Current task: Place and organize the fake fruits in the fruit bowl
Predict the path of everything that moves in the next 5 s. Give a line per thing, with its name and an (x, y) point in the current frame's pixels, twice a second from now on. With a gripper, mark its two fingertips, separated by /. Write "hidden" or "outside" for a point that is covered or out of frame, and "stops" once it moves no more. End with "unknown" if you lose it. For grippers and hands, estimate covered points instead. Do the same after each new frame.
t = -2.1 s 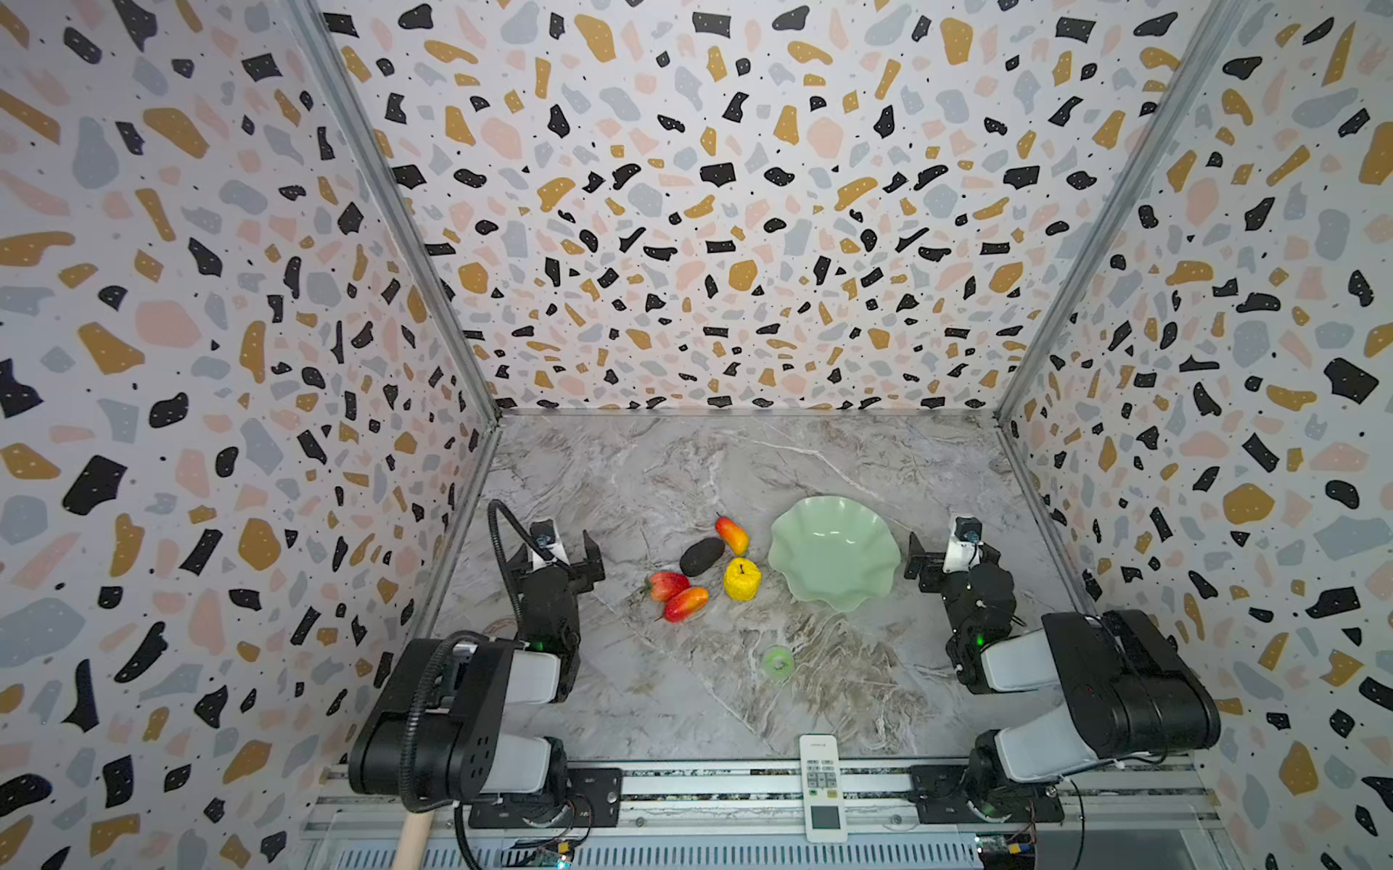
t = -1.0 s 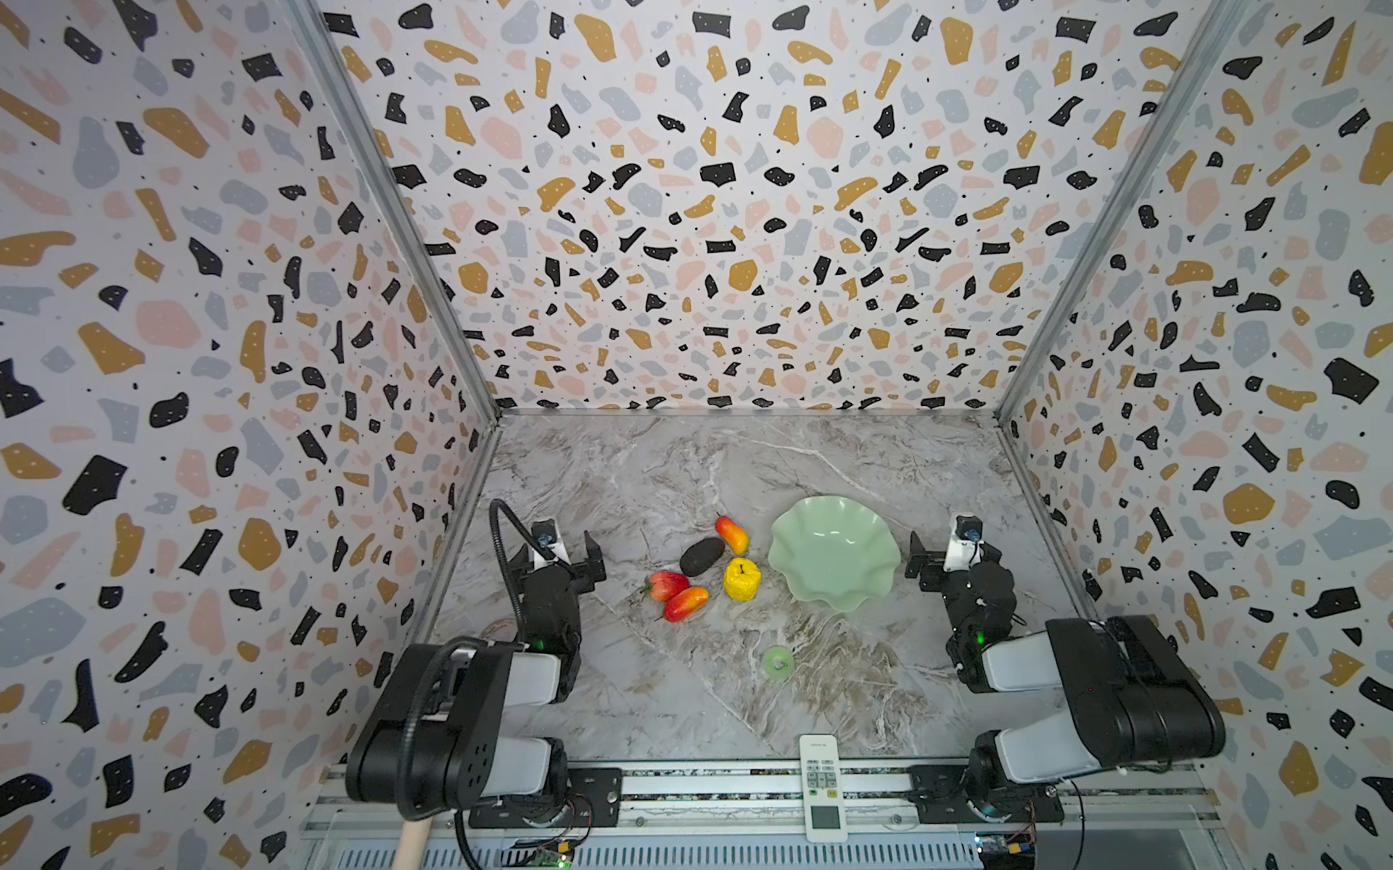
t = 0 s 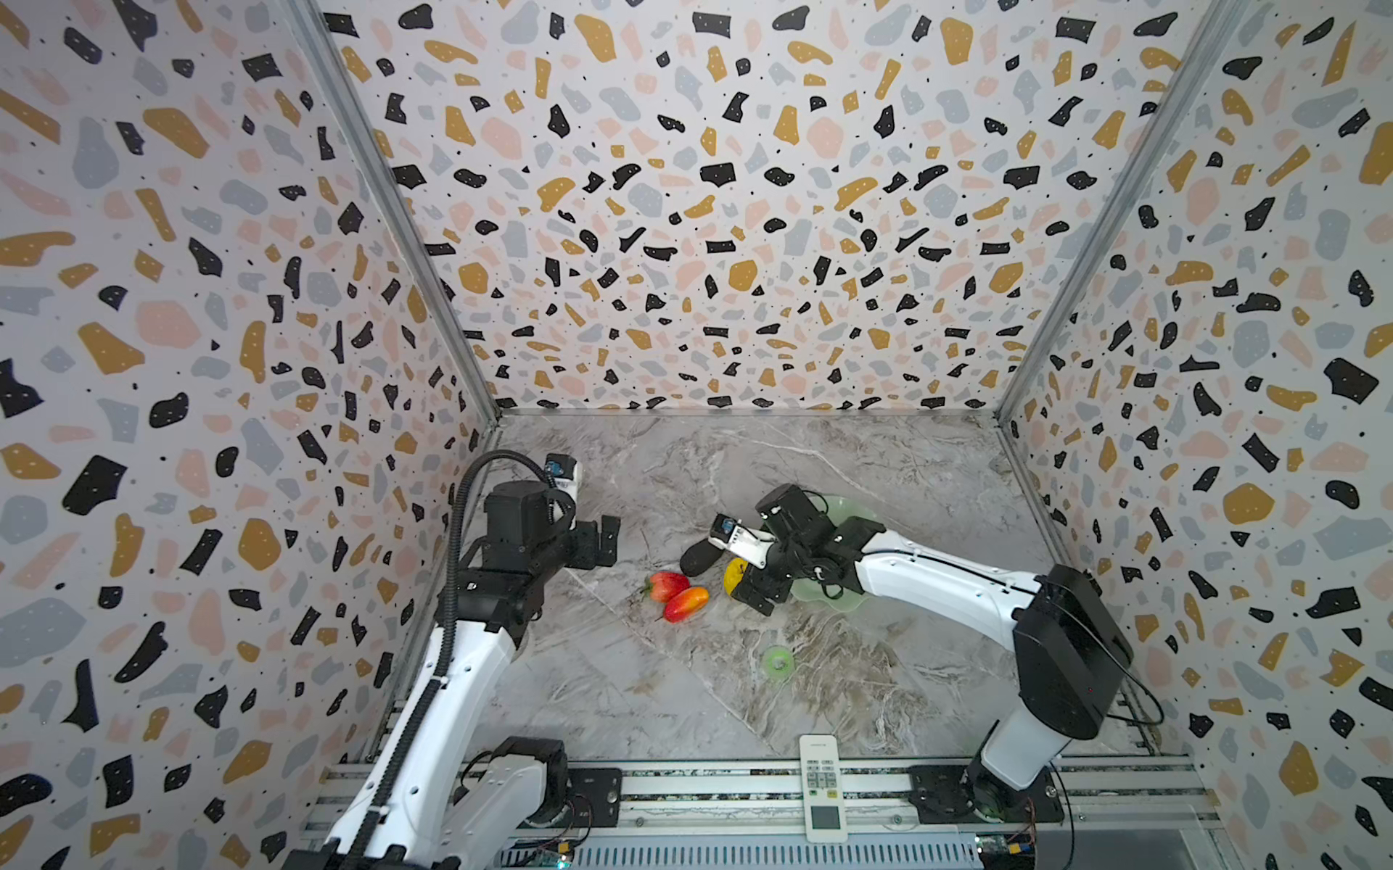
yellow apple: (742, 579) (742, 579) (740, 581) (790, 494) (850, 516) (841, 537) (836, 541) (836, 539) (836, 539) (836, 539) hidden
left gripper: (583, 524)/(614, 518) (592, 526)/(629, 522) (592, 526)/(629, 522) (596, 526)/(633, 524) (601, 521)/(638, 518) (608, 520)/(645, 517) (610, 519)/(649, 515) (611, 516)/(650, 512) (609, 519)/(646, 514) stops
right gripper: (736, 596)/(742, 552) (727, 594)/(738, 555) (731, 589)/(740, 563) (786, 502)/(801, 481) (843, 519)/(865, 505) (834, 536)/(856, 528) (828, 539)/(851, 530) (795, 542)/(824, 524) (726, 552)/(747, 524) (703, 580)/(704, 538) (690, 573)/(695, 543)

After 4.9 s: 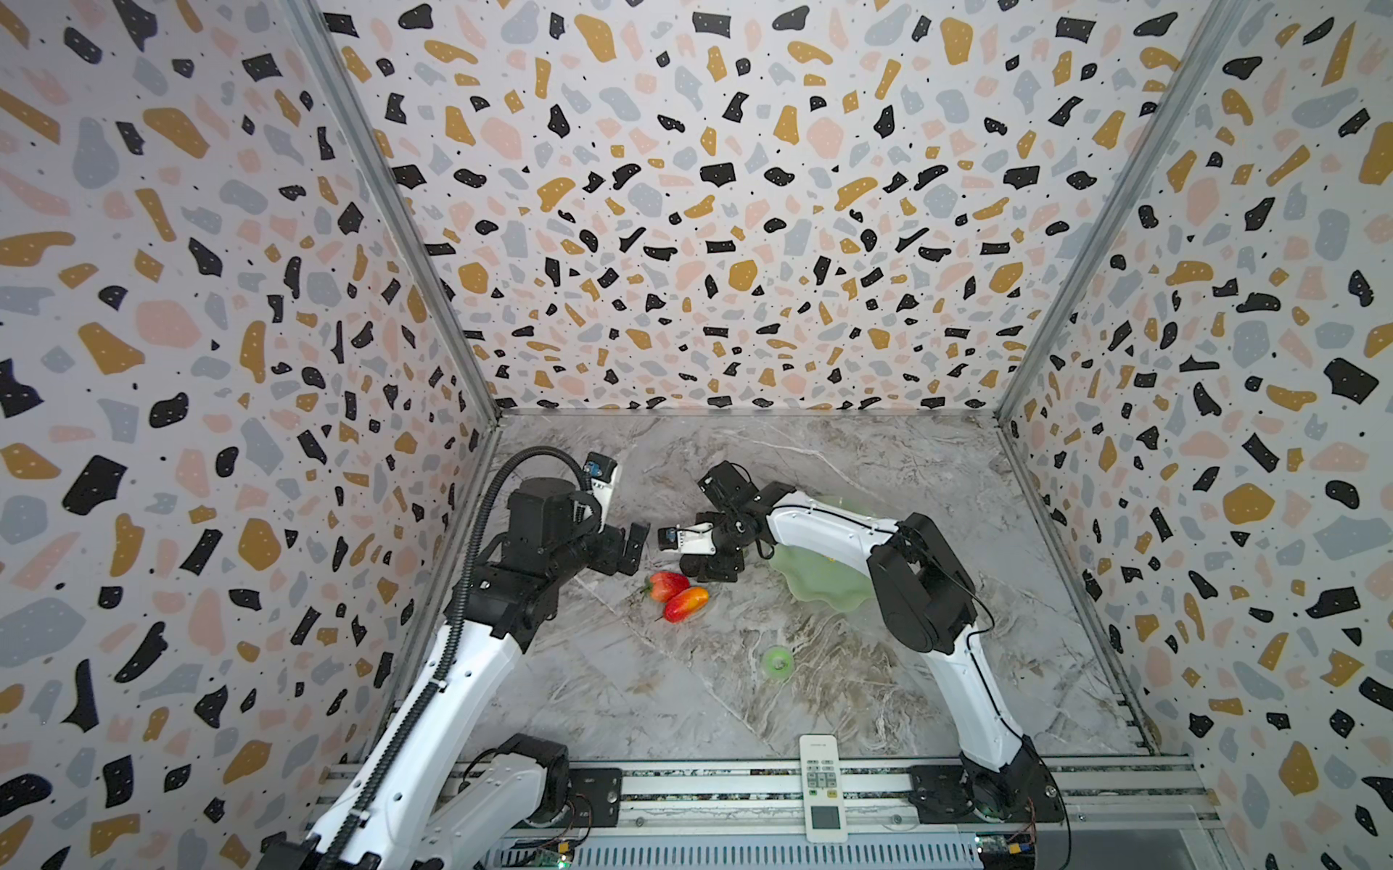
dark avocado: (701, 559) (703, 552) (780, 517) (801, 527) (803, 550) stops
red-orange mango: hidden hidden (731, 535) (731, 535) (731, 535) (731, 535) (731, 535) (731, 535) (731, 533) (768, 510) (875, 537)
right gripper: (690, 574)/(694, 544) (694, 563)/(698, 538) (771, 526)/(788, 506) (790, 534)/(811, 515) (790, 555)/(812, 537) (788, 563)/(816, 537) (731, 535)/(760, 511) (701, 542)/(738, 518) (716, 535)/(738, 520) (760, 517)/(780, 499) (873, 548)/(884, 526)

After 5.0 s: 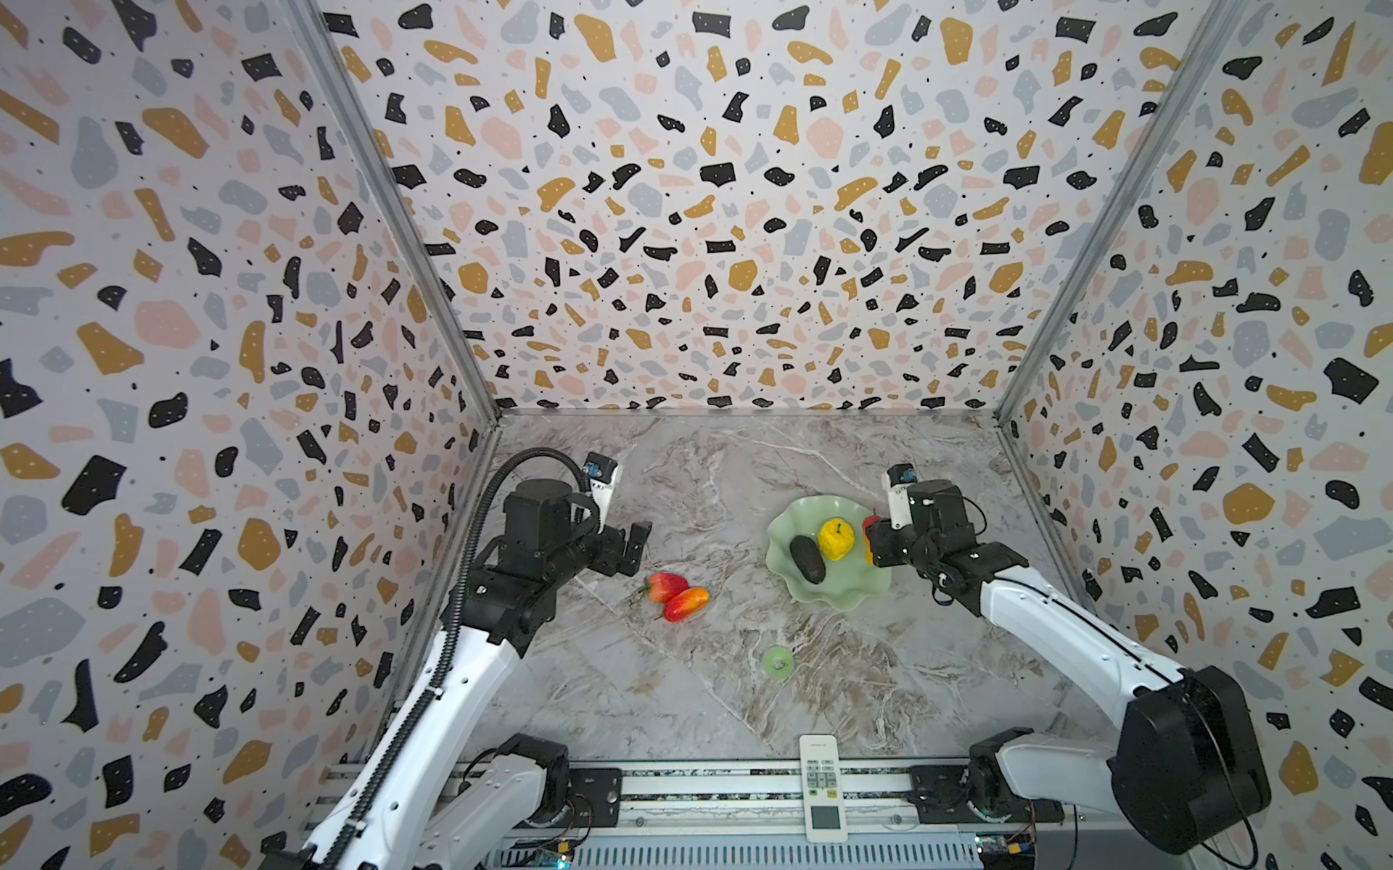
red-orange mango: (875, 537) (867, 542) (859, 549) (846, 567) hidden hidden hidden (844, 570) stops
red-orange mango: (686, 602) (686, 602) (686, 602) (686, 602) (686, 602) (686, 602) (688, 600) (783, 537) (857, 531) (862, 546) hidden
right gripper: (873, 548)/(884, 526) (865, 551)/(877, 527) (832, 546)/(851, 518) (757, 531)/(792, 508) (699, 635)/(701, 589) (681, 626)/(686, 585) (688, 616)/(688, 587) (776, 551)/(790, 525) (850, 541)/(865, 520) (832, 544)/(845, 518) (716, 556)/(741, 530)

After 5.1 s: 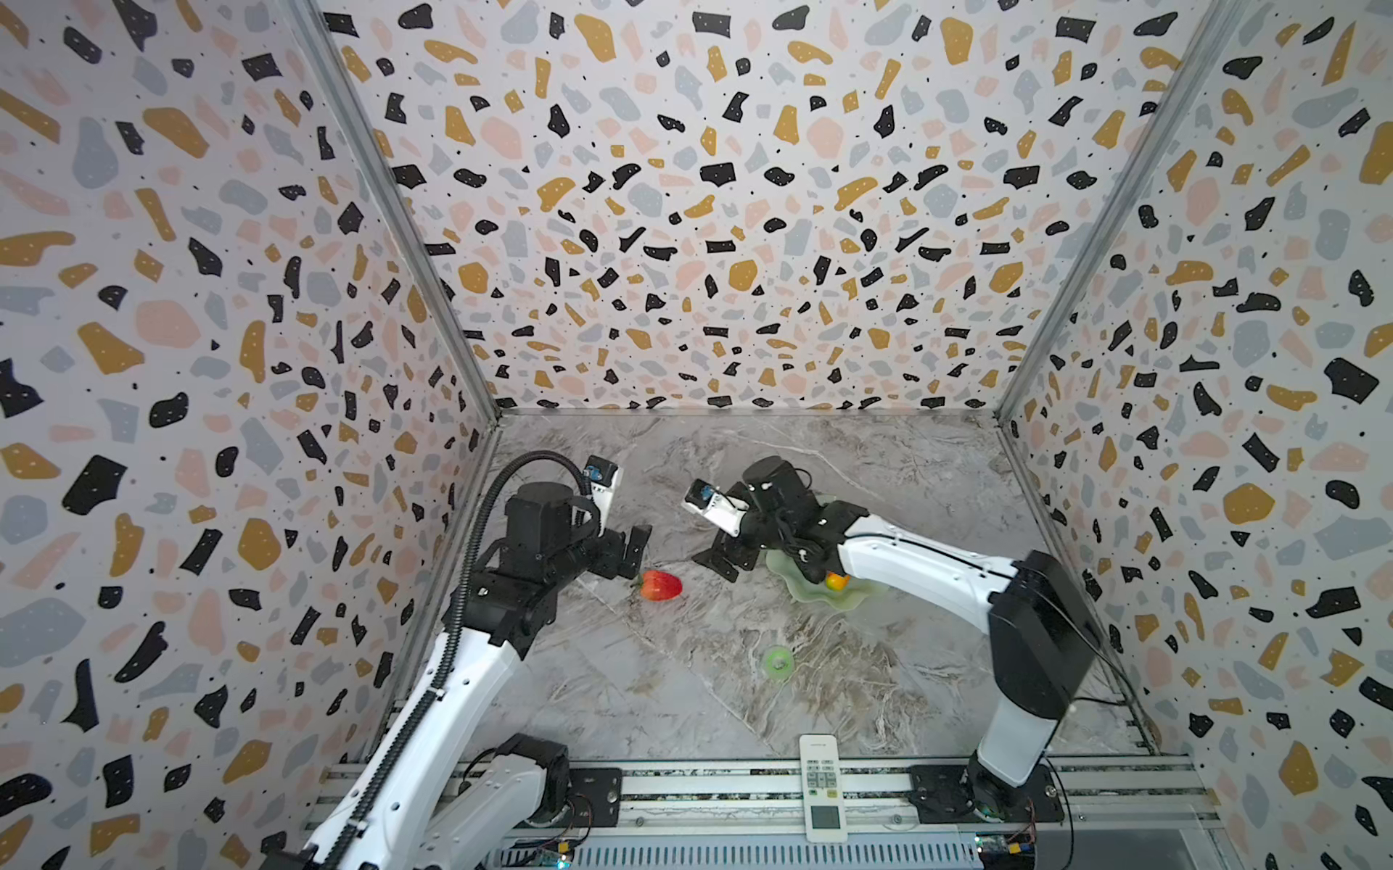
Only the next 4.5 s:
red strawberry: (659, 585) (659, 585) (660, 583) (686, 562) (764, 530) (791, 556) (801, 570) stops
left gripper: (609, 531)/(649, 526) (607, 529)/(646, 522) (606, 529)/(639, 519) (607, 529)/(643, 522) (608, 529)/(645, 523) (609, 529)/(646, 524) (591, 529)/(636, 521) (514, 538)/(590, 515) (501, 573)/(568, 544) (512, 556)/(577, 537)
right gripper: (692, 559)/(720, 533) (644, 600)/(666, 565) (638, 592)/(662, 567) (668, 574)/(688, 550) (744, 542)/(770, 518) (772, 565)/(796, 541) (810, 558)/(847, 540) (927, 518)/(998, 531) (916, 544)/(986, 555) (913, 533)/(984, 544)

